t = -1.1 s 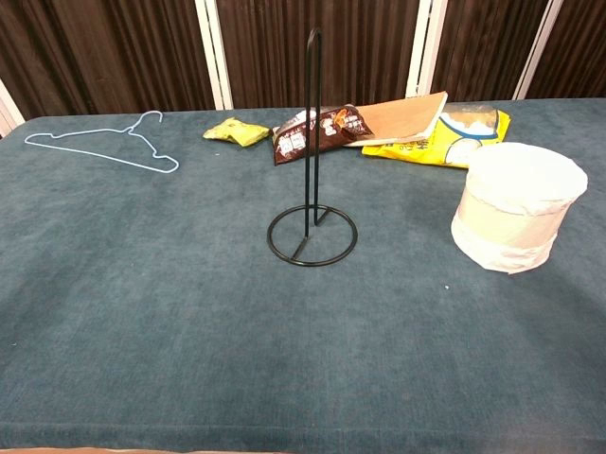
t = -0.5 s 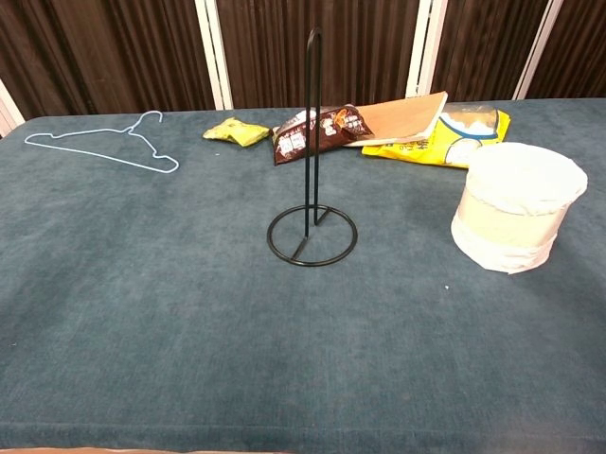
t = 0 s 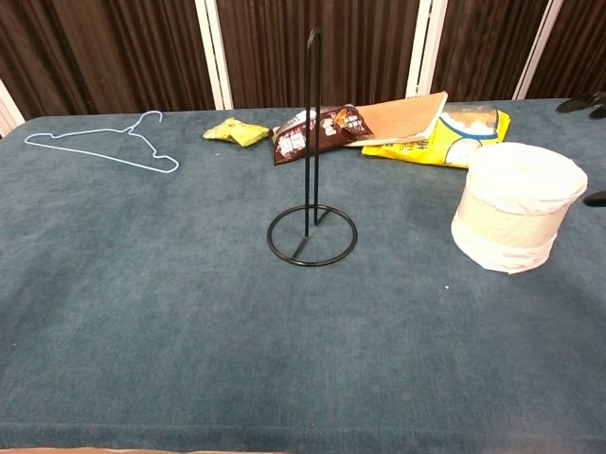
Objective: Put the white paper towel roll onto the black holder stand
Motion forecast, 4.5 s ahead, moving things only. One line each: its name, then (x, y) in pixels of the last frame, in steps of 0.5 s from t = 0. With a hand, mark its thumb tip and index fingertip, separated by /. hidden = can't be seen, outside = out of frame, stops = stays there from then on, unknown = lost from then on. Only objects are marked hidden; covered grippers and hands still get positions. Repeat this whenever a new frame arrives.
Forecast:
white paper towel roll: (516, 206) (515, 206) (508, 204) (508, 184) (471, 77) (399, 8) (342, 0) (333, 16) (323, 93) (310, 172)
right robot hand: (583, 201)/(557, 110) (548, 207)/(525, 128) (519, 216)/(503, 142) (518, 191)/(513, 126) outside outside outside outside (337, 23)/(344, 0) (346, 32)/(350, 0)

